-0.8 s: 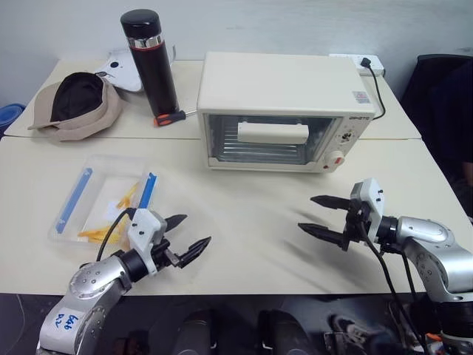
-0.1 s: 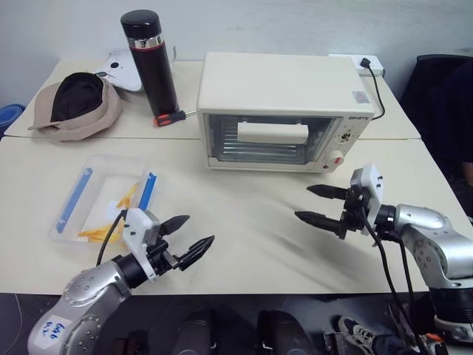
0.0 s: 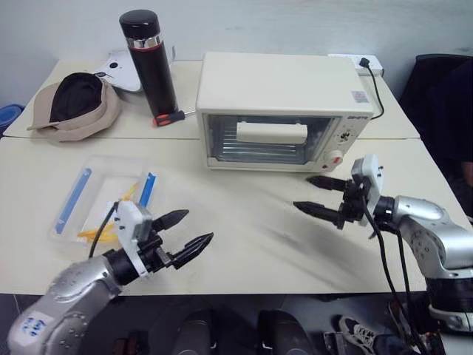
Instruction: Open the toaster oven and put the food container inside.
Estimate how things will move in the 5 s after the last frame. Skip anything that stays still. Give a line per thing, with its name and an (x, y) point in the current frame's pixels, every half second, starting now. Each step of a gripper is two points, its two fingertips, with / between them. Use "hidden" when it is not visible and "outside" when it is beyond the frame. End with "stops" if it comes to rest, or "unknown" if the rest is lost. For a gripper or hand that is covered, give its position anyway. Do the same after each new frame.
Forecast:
glass oven door with white handle: (268, 141) (268, 141) (263, 153) (267, 156) (271, 172) (268, 191) (260, 198) stops
left gripper: (189, 211)/(214, 233) (169, 182)/(189, 216) (158, 131)/(178, 154) (197, 132)/(206, 142) (219, 160)/(224, 165) (221, 198)/(225, 202) (176, 209)/(185, 232) (79, 245)/(110, 255) (56, 249)/(61, 253) (109, 220)/(106, 227) (86, 220)/(86, 228)
right gripper: (305, 179)/(293, 203) (297, 136)/(285, 160) (293, 153)/(278, 179) (296, 159)/(281, 185) (333, 180)/(320, 208) (350, 180)/(343, 215) (319, 166)/(320, 202) (287, 161)/(294, 194) (276, 156)/(283, 188) (279, 161)/(285, 192) (293, 160)/(298, 193)

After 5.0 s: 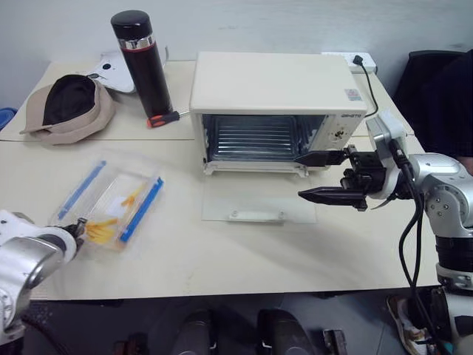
clear food container with blue clips: (109, 200) (164, 196) (225, 186) (245, 185) (253, 185) (253, 185) (264, 169) (271, 158) (271, 150) (265, 138) (260, 129)
left gripper: (86, 220)/(86, 228) (135, 194)/(133, 199) (189, 169)/(187, 174) (209, 158)/(208, 162) (185, 161)/(185, 164) (184, 186)/(185, 189) (214, 187)/(215, 190) (232, 192)/(234, 195) (239, 185)/(241, 189) (234, 155)/(236, 158) (227, 155)/(229, 158)
right gripper: (293, 160)/(298, 193) (319, 167)/(319, 200) (345, 180)/(341, 214) (355, 187)/(344, 219) (337, 201)/(331, 222) (292, 224)/(291, 231) (273, 203)/(272, 206) (274, 191)/(274, 194) (275, 182)/(274, 184) (270, 163)/(269, 166) (274, 145)/(273, 148)

